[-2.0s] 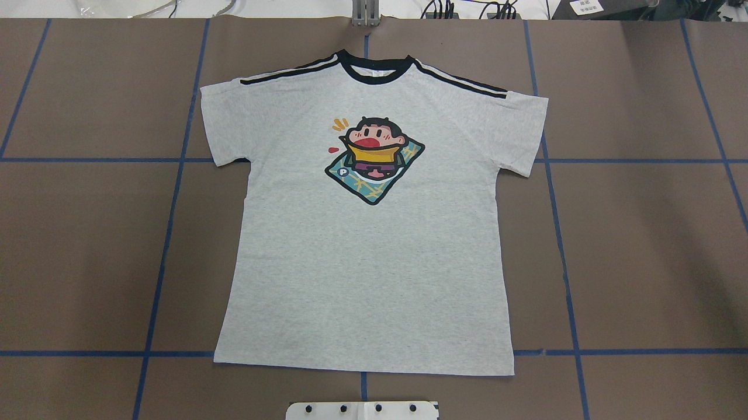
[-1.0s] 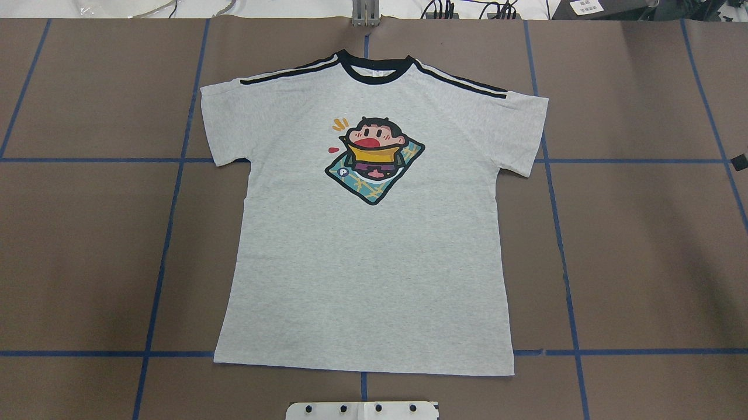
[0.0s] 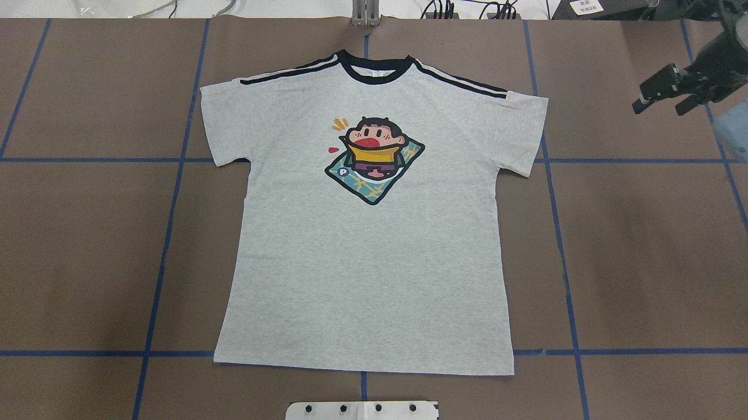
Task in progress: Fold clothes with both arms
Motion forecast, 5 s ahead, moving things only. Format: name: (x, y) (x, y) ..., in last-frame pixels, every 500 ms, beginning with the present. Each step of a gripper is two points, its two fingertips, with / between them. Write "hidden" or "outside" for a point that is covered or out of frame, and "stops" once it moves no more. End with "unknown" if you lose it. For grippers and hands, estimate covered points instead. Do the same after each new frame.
robot's right gripper: (628, 105)/(669, 107) (564, 80)/(603, 87) (523, 59)/(555, 72) (509, 65)/(535, 80) (528, 83)/(554, 95) (535, 92)/(561, 104) (538, 96)/(554, 103) (538, 94)/(539, 94) (500, 97)/(501, 97) (456, 94)/(456, 94) (449, 79)/(449, 79)

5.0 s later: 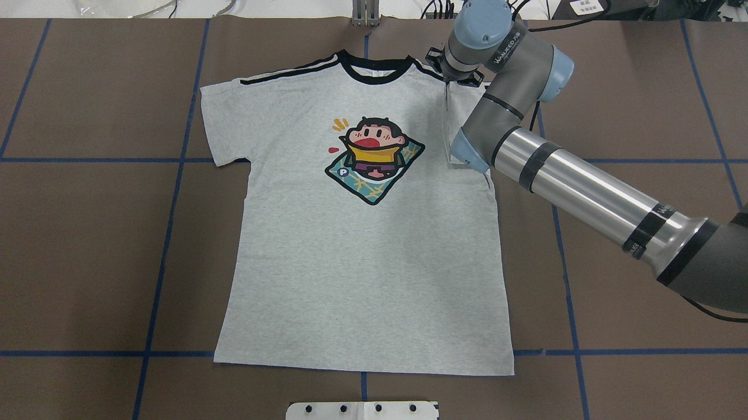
robot's left gripper: outside outside outside (110, 113)/(144, 106) (164, 111)/(200, 102) (180, 107)/(212, 97) (196, 102)/(219, 95) (200, 99)/(219, 94) (201, 100)/(215, 96) (228, 85)/(228, 85) (300, 103)/(300, 103)
robot's right gripper: (448, 79)/(448, 79) (424, 82)/(439, 90) (428, 100)/(467, 120) (445, 117)/(487, 138) (452, 122)/(493, 142) (455, 122)/(497, 143) (457, 123)/(499, 143) (459, 124)/(500, 144) (459, 125)/(501, 145) (461, 126)/(502, 146) (465, 129)/(506, 149)

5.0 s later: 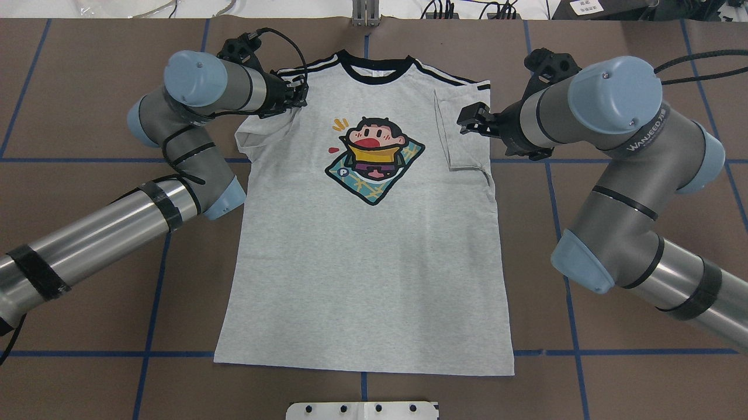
robot's left gripper: (302, 103)/(303, 103) (307, 99)/(308, 99) (317, 91)/(317, 91) (313, 95)/(335, 81) (295, 121)/(319, 104) (261, 148)/(287, 130) (257, 151)/(283, 133) (249, 156)/(275, 138) stops
robot's right gripper: (465, 130)/(506, 149) (464, 131)/(505, 151) (463, 131)/(504, 150) (463, 128)/(504, 148) (475, 168)/(515, 192) (483, 253)/(524, 281) (486, 309)/(524, 341) (475, 324)/(509, 356) (475, 327)/(508, 358) (485, 337)/(517, 366) (488, 352)/(519, 379)

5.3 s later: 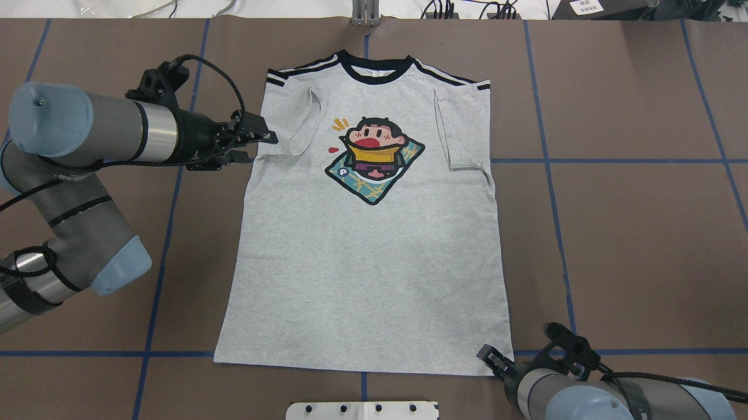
robot's left gripper: (250, 157)/(276, 139) (250, 157)/(276, 139) (250, 157)/(276, 139) (245, 169)/(271, 148) (227, 267)/(252, 245) (211, 356)/(238, 332) (208, 374)/(232, 352) (200, 376)/(224, 355) (204, 374)/(226, 355) (207, 371)/(225, 356) (211, 368)/(222, 359)
robot's right gripper: (488, 357)/(520, 384) (494, 361)/(522, 384) (505, 371)/(507, 373) (503, 369)/(504, 370) (502, 362)/(502, 363) stops

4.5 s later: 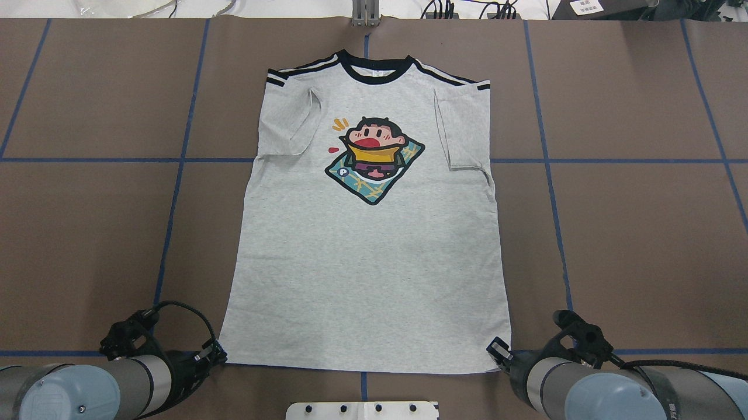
grey cartoon-print T-shirt: (369, 220) (369, 220) (369, 220) (370, 221) (372, 223) (380, 242) (381, 234) (380, 195) (382, 170) (380, 161) (380, 161)
robot's left gripper: (207, 372)/(225, 356) (211, 368)/(222, 359) (216, 366)/(224, 359) (221, 361)/(222, 360) (235, 359)/(236, 359) (238, 369)/(238, 368) (227, 344)/(227, 344) (234, 258)/(235, 257) (256, 141)/(257, 141) (249, 101)/(249, 101) (260, 100)/(261, 100)
robot's right gripper: (502, 361)/(503, 362) (502, 361)/(503, 361) (502, 361)/(503, 361) (502, 361)/(503, 361) (508, 369)/(508, 369) (518, 398)/(519, 399) (531, 341)/(532, 342) (509, 238)/(510, 238) (513, 162)/(514, 162) (509, 120)/(509, 121) (502, 115)/(502, 116)

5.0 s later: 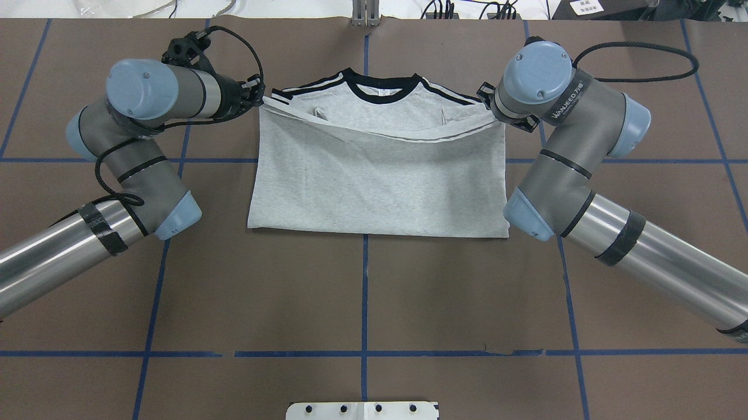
grey cartoon-print T-shirt: (380, 161) (380, 161) (380, 161) (380, 161) (380, 161) (380, 161) (380, 161) (380, 161) (380, 161) (397, 179) (427, 252)
robot's right gripper: (501, 115)/(502, 116) (498, 115)/(498, 115) (496, 108)/(497, 109) (492, 88)/(504, 98) (491, 139)/(508, 155) (487, 198)/(506, 218) (494, 208)/(512, 228) (491, 216)/(511, 236) (498, 226)/(500, 229) (509, 245)/(510, 246) (509, 376)/(510, 377)

